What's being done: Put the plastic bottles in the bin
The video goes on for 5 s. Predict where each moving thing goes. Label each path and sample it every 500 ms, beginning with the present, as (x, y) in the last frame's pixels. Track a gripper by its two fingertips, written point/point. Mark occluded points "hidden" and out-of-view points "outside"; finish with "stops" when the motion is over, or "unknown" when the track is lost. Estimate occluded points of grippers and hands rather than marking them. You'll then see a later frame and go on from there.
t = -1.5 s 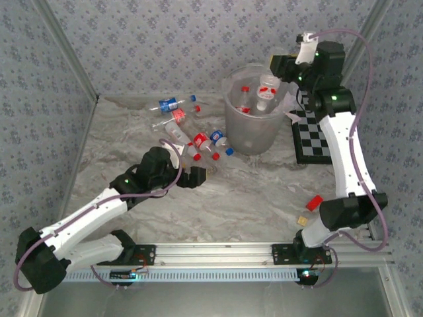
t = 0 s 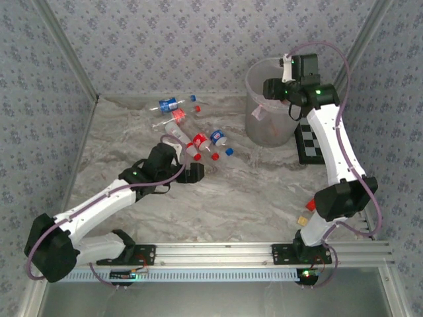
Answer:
translucent plastic bin: (274, 102) (272, 102) (270, 103) (264, 105) (260, 107) stops
clear bottle with green cap: hidden hidden (172, 160) (172, 160) (172, 160) (172, 160) hidden hidden hidden (180, 151) (193, 149)
clear bottle with red cap: hidden hidden (278, 98) (275, 101) (273, 104) stops
robot's left gripper: (181, 169)/(202, 169) (174, 166)/(195, 165) (169, 168)/(190, 166) (165, 170)/(185, 167) (164, 172)/(185, 167) (162, 166)/(183, 155) (172, 172)/(190, 166) (171, 171)/(186, 166) (165, 168)/(178, 165) (177, 165)/(187, 166) (185, 164)/(195, 167)
robot's right gripper: (269, 87)/(286, 87) (310, 76)/(333, 85) (298, 92)/(307, 94) (291, 104)/(299, 106) (281, 111)/(298, 117) (296, 116)/(319, 125) (281, 127)/(302, 134) (262, 132)/(281, 134) (245, 133)/(265, 130) (220, 129)/(238, 127) (201, 123)/(216, 124)

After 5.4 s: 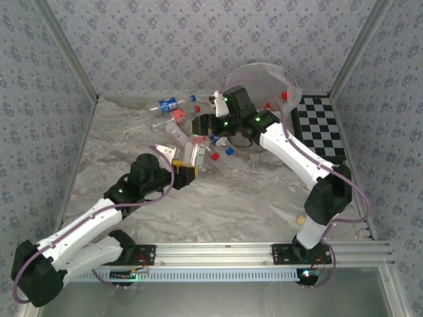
translucent plastic bin: (260, 107) (260, 107) (260, 107) (259, 107) (258, 108) (255, 121) (252, 135) stops
clear bottle with green cap: (195, 150) (195, 150) (214, 133) (232, 115) (251, 98) (253, 114) (255, 131) stops
white bottle with red label and cap: (181, 139) (181, 139) (181, 139) (181, 139) (181, 139) (178, 141) (174, 143) stops
clear cola bottle with red label: (200, 139) (200, 139) (200, 139) (200, 139) (200, 139) (195, 140) (190, 142) stops
clear Pepsi bottle with blue cap: (217, 137) (217, 137) (217, 137) (217, 137) (217, 137) (212, 141) (207, 144) (208, 145) (211, 145) stops
clear bottle with red cap: (273, 105) (273, 105) (273, 106) (273, 106) (272, 107) (258, 116) (243, 124) (240, 126) stops
robot's left gripper: (186, 165)/(196, 168) (187, 164)/(197, 168) (172, 160)/(191, 163) (163, 166)/(182, 165) (159, 168)/(179, 166) (155, 171)/(175, 167) (159, 171)/(179, 168) (159, 171)/(179, 167) (160, 165)/(179, 159) (168, 162)/(183, 157) (174, 161)/(182, 158)
robot's right gripper: (193, 128)/(206, 129) (197, 129)/(203, 129) (250, 63)/(257, 64) (262, 64)/(269, 65) (254, 79)/(260, 80) (256, 95)/(263, 97) (255, 113)/(262, 114) (249, 115)/(264, 117) (258, 106)/(279, 108) (264, 128)/(287, 130) (268, 132)/(291, 135)

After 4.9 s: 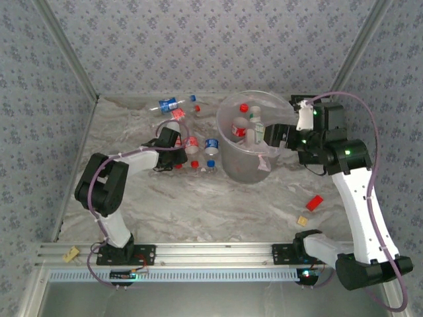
white bottle with red label and cap: (174, 143) (166, 140) (179, 136) (196, 141) (208, 136) (226, 115) (230, 118) (233, 120) (237, 128) (236, 130) (229, 137)
robot's left gripper: (173, 161)/(183, 158) (168, 159)/(173, 157) (175, 159)/(180, 159) (193, 164)/(198, 166) (198, 162)/(202, 164) (187, 154)/(207, 163) (172, 158)/(191, 155) (168, 162)/(186, 157) (167, 163)/(184, 158) (167, 165)/(184, 159) (167, 169)/(184, 163)
robot's right gripper: (267, 133)/(290, 135) (265, 125)/(284, 127) (221, 113)/(238, 111) (196, 122)/(213, 119) (202, 120)/(211, 118) (251, 79)/(261, 79) (251, 86)/(262, 85) (238, 106)/(248, 106) (235, 111)/(250, 111) (244, 111)/(253, 110) (232, 126)/(236, 126)

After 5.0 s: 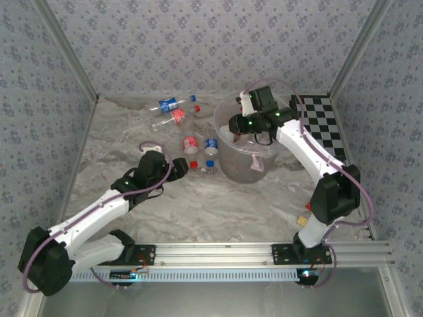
clear cola bottle with red label: (190, 142) (190, 142) (190, 142) (191, 141) (189, 136) (190, 134) (192, 137) (201, 135) (235, 107) (242, 113) (243, 127)
robot's left gripper: (167, 168)/(184, 163) (173, 163)/(189, 158) (180, 152)/(196, 146) (185, 155)/(196, 152) (182, 150)/(193, 148) (184, 152)/(193, 152) (184, 154)/(192, 158) (187, 156)/(194, 161) (180, 153)/(197, 163) (180, 155)/(198, 161) (176, 155)/(195, 161)
robot's right gripper: (232, 126)/(236, 125) (252, 106)/(265, 107) (270, 122)/(283, 124) (279, 134)/(294, 136) (281, 136)/(297, 138) (248, 128)/(266, 124) (198, 111)/(218, 107) (197, 112)/(207, 110) (232, 81)/(243, 80) (262, 85)/(275, 82) (242, 109)/(253, 106)

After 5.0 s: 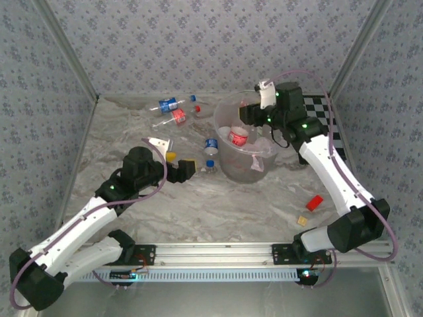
clear cola bottle with red label: (243, 127) (241, 132) (238, 129) (236, 133) (232, 133) stops
clear Pepsi bottle with blue cap: (211, 145) (210, 145) (209, 145) (210, 145) (210, 145) (210, 145) (211, 145) (211, 144) (209, 142) (202, 139) (180, 131)
robot's left gripper: (176, 155)/(195, 161) (177, 158)/(195, 163) (175, 159)/(194, 164) (170, 160)/(189, 164) (172, 163)/(189, 162) (177, 161)/(193, 159) (185, 162)/(201, 159) (198, 157)/(211, 154) (204, 156)/(213, 153) (195, 152)/(203, 150) (174, 146)/(182, 147)
robot's right gripper: (242, 109)/(253, 106) (239, 116)/(250, 112) (251, 103)/(267, 100) (239, 117)/(244, 116) (233, 125)/(237, 124) (234, 123)/(245, 122) (267, 113)/(284, 114) (278, 120)/(294, 123) (281, 123)/(297, 126) (279, 123)/(295, 126) (219, 106)/(236, 104)

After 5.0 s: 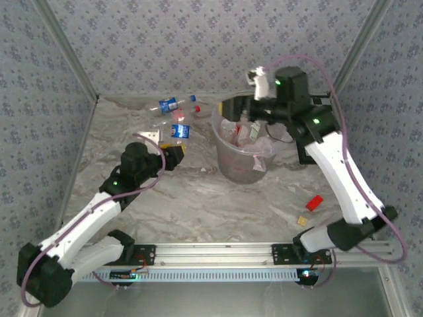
translucent plastic bin: (249, 135) (249, 135) (249, 135) (249, 135) (249, 135) (249, 135) (249, 135) (249, 138) (249, 140) (249, 141) (244, 144)
clear bottle with green cap: (249, 131) (249, 131) (249, 131) (249, 131) (249, 131) (249, 131) (249, 131) (249, 135) (249, 137) (250, 138) (246, 143)
clear cola bottle with red label: (229, 133) (229, 133) (229, 133) (229, 133) (229, 133) (229, 134) (229, 135) (228, 137) (228, 139) (228, 140) (224, 143)
clear Pepsi bottle with blue cap: (180, 131) (176, 135) (178, 135) (186, 124) (215, 114) (240, 105) (238, 112) (236, 126) (234, 134) (231, 137) (224, 143)
clear bottle with red cap: (241, 125) (241, 125) (241, 125) (241, 125) (241, 125) (241, 125) (241, 125) (239, 128) (238, 129) (238, 130) (235, 132)
robot's left gripper: (174, 146)/(182, 147) (169, 149)/(177, 151) (171, 149)/(179, 152) (167, 149)/(183, 154) (164, 154)/(181, 154) (159, 165)/(176, 161) (157, 164)/(174, 160) (159, 166)/(176, 161) (161, 165)/(177, 161) (159, 166)/(176, 161) (155, 152)/(172, 148)
robot's right gripper: (221, 107)/(237, 104) (174, 120)/(193, 116) (175, 128)/(187, 125) (185, 115)/(195, 112) (257, 90)/(269, 88) (237, 100)/(248, 98) (235, 106)/(246, 104) (241, 121)/(251, 119) (230, 136)/(241, 134) (242, 119)/(256, 116) (230, 127)/(239, 125)

